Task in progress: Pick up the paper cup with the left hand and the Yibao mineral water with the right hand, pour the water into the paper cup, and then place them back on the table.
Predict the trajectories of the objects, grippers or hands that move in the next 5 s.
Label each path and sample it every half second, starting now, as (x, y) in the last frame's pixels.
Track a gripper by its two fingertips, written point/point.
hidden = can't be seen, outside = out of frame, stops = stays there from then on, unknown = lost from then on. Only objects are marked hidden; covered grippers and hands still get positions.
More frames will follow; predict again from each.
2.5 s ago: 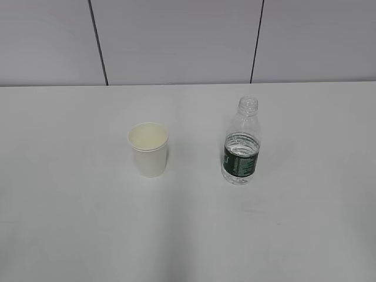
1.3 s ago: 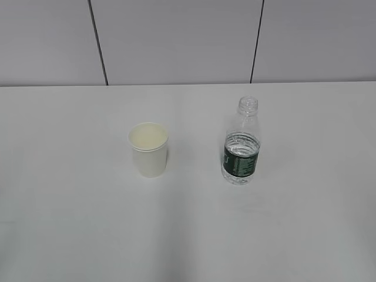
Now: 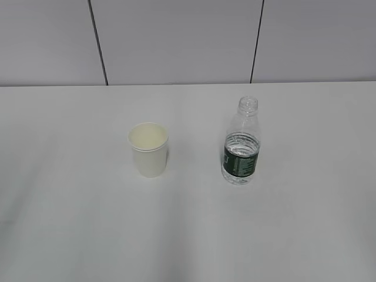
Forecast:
robot's left gripper: outside outside outside outside (6, 118)/(41, 134) (45, 141)/(70, 155) (54, 165)/(71, 179) (67, 159)/(83, 173) (82, 149)/(99, 167) (93, 145)/(107, 165) (98, 137)/(111, 157)

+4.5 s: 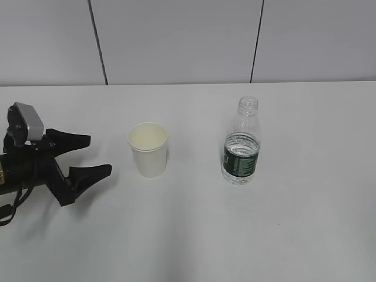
robot's left gripper: (94, 145)/(107, 165) (99, 136)/(111, 156) (104, 137)/(115, 157) (121, 139)/(130, 158) (130, 146)/(138, 165) (143, 150)/(151, 169) (155, 149)/(162, 169) (154, 147)/(163, 165) (157, 146)/(166, 163) stops

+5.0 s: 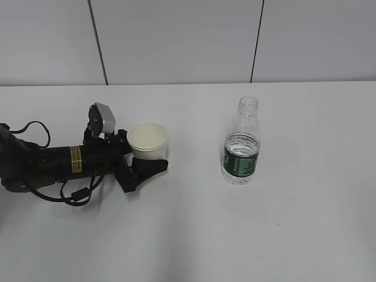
white paper cup: (149, 149) (148, 148) (147, 147) (148, 149) (148, 152) (142, 158) (136, 161) stops
robot's left gripper: (157, 146)/(165, 162) (157, 147)/(165, 161) (157, 147)/(165, 161) (158, 149)/(165, 162) (160, 154)/(165, 169) (152, 157)/(154, 174) (150, 162)/(151, 179) (150, 161)/(151, 179) (150, 161)/(151, 179) (150, 161)/(151, 178) (152, 163)/(154, 181)

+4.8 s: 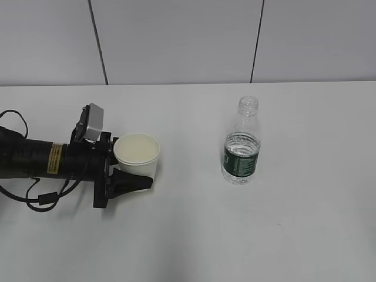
white paper cup: (137, 162) (140, 163) (143, 165) stops
robot's right gripper: outside outside outside outside outside outside (311, 168)/(341, 153) (285, 192)/(309, 175) (277, 172)/(300, 156) (266, 162)/(288, 147) (256, 161)/(275, 144)

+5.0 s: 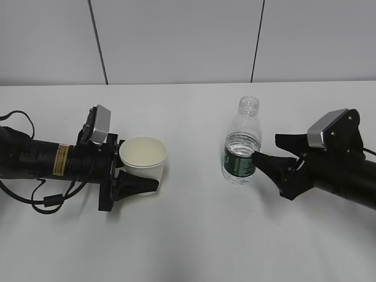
white paper cup: (143, 166) (143, 166) (143, 166) (143, 166) (143, 166) (143, 166) (143, 165) (144, 162) (152, 160) (168, 159) (184, 156)
clear water bottle with green label: (241, 144) (241, 144) (242, 143) (242, 142) (241, 140) (241, 141) (240, 140) (241, 139) (241, 134) (242, 127) (243, 123)
robot's left gripper: (156, 165)/(157, 182) (156, 165)/(157, 182) (156, 165)/(157, 182) (156, 165)/(157, 182) (156, 165)/(157, 182) (156, 165)/(157, 182) (156, 165)/(157, 181) (156, 162)/(158, 178) (161, 160)/(163, 176) (182, 160)/(184, 178) (194, 152)/(197, 170)
robot's right gripper: (256, 158)/(275, 142) (254, 168)/(273, 148) (248, 167)/(266, 148) (245, 161)/(262, 142) (240, 162)/(256, 142) (236, 163)/(251, 144) (225, 160)/(241, 142) (227, 156)/(239, 143) (227, 156)/(238, 142) (229, 144)/(240, 127) (233, 141)/(243, 123)

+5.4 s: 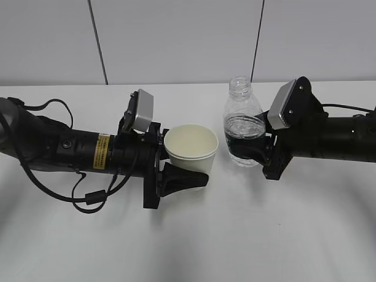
white paper cup: (191, 157) (193, 150) (193, 150) (194, 154) (199, 159) (203, 160) (203, 158) stops
clear water bottle with green label: (244, 125) (244, 131) (243, 135) (242, 131) (240, 127) (239, 123) (237, 120) (237, 116) (238, 111) (239, 107) (240, 106)
robot's left gripper: (204, 157)/(207, 176) (205, 150)/(210, 168) (205, 150)/(210, 168) (206, 155)/(210, 173) (207, 156)/(210, 174) (214, 159)/(218, 178) (214, 156)/(218, 174) stops
robot's right gripper: (233, 145)/(242, 126) (235, 151)/(243, 131) (236, 156)/(242, 134) (235, 151)/(239, 127) (235, 147)/(238, 123) (234, 145)/(235, 121) (236, 136)/(233, 112) (235, 129)/(230, 105) (237, 126)/(231, 102) (238, 118)/(232, 93) (238, 108)/(231, 84)

